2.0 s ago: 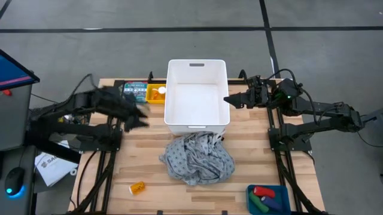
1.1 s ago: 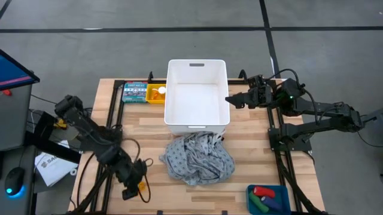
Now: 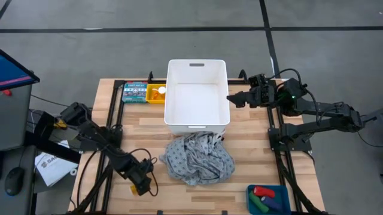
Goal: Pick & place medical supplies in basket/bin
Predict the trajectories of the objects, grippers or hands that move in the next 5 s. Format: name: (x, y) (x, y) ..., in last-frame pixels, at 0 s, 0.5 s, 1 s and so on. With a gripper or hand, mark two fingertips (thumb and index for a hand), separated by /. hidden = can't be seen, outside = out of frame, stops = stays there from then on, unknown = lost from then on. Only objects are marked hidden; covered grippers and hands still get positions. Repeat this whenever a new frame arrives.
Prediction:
orange pill bottle with white cap: (137, 188) (137, 188) (137, 188) (137, 188) (136, 187) (136, 186) (136, 187) (136, 187) (136, 187) (138, 185) (136, 172)
robot's left gripper: (139, 175)/(145, 188) (139, 177)/(144, 190) (140, 178)/(145, 189) (139, 178)/(144, 188) (140, 179)/(144, 186) (140, 175)/(145, 185) (135, 179)/(144, 189) (137, 180)/(144, 188) (138, 180)/(143, 186) (139, 178)/(144, 183) (137, 167)/(142, 172)

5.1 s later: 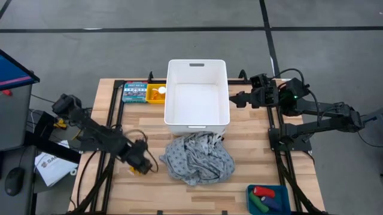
orange pill bottle with white cap: (136, 170) (141, 134) (148, 109) (153, 95) stops
robot's left gripper: (138, 162)/(143, 166) (141, 126)/(146, 128) (139, 92)/(146, 91) (151, 85)/(158, 84) (151, 86)/(157, 85) (151, 88)/(158, 88) (151, 82)/(159, 82) (154, 88)/(158, 92) (153, 105)/(149, 115) (152, 106)/(146, 118) (152, 104)/(146, 118)
robot's right gripper: (239, 96)/(229, 98) (240, 97)/(230, 98) (239, 93)/(230, 94) (238, 92)/(229, 93) (237, 93)/(228, 94) (237, 93)/(228, 94) (236, 93)/(228, 93) (235, 93)/(227, 92) (236, 98)/(228, 96) (223, 125)/(216, 121) (212, 163)/(213, 155)

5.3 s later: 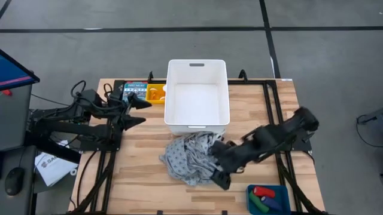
gray patterned hospital gown: (198, 158) (198, 158) (197, 158) (192, 165) (187, 172) (182, 179) (185, 149) (189, 119) (191, 96) (199, 88) (199, 93)
robot's left gripper: (152, 106)/(146, 119) (152, 110)/(145, 123) (152, 113)/(145, 126) (152, 114)/(145, 126) (151, 119)/(143, 131) (151, 119)/(143, 130) (152, 118)/(143, 129) (152, 117)/(144, 127) (152, 114)/(146, 124) (152, 112)/(147, 122) (152, 110)/(148, 120)
robot's right gripper: (210, 176)/(215, 164) (202, 178)/(210, 161) (196, 174)/(203, 160) (196, 173)/(200, 165) (194, 180)/(195, 179) (192, 187)/(193, 185) (192, 174)/(193, 173) (199, 132)/(201, 131) (189, 102)/(191, 101) (196, 89)/(198, 89) (196, 92)/(197, 92)

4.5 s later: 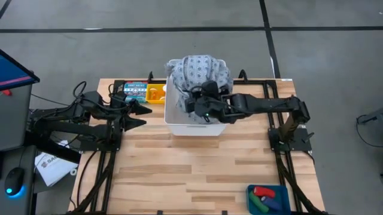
gray patterned hospital gown: (199, 88) (199, 93) (199, 96) stops
robot's left gripper: (152, 112)/(147, 122) (152, 110)/(148, 120) (154, 110)/(150, 119) (154, 110)/(150, 119) (154, 110)/(150, 119) (145, 104)/(139, 117) (130, 102)/(129, 113) (137, 123)/(135, 129) (148, 133)/(148, 134) (151, 134)/(151, 134) (153, 135)/(153, 136)
robot's right gripper: (196, 89)/(198, 89) (196, 92)/(197, 92) (195, 98)/(196, 98) (193, 101)/(199, 100) (186, 95)/(198, 93) (197, 87)/(209, 81) (214, 104)/(225, 101) (210, 110)/(218, 108) (212, 120)/(219, 117) (207, 123)/(215, 115) (179, 134)/(183, 121)

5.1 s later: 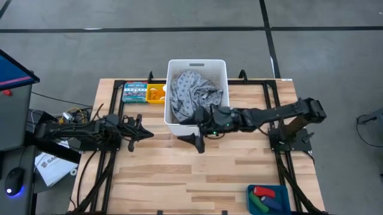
robot's right gripper: (178, 137)/(180, 123) (197, 135)/(195, 121) (231, 141)/(226, 127) (240, 141)/(235, 128) (241, 139)/(238, 127) (240, 135)/(238, 122) stops

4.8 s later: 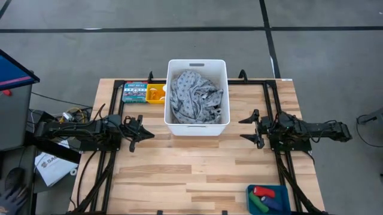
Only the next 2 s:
gloved human hand: (1, 193)/(13, 186) (2, 184)/(12, 177) (2, 179)/(10, 171) stops

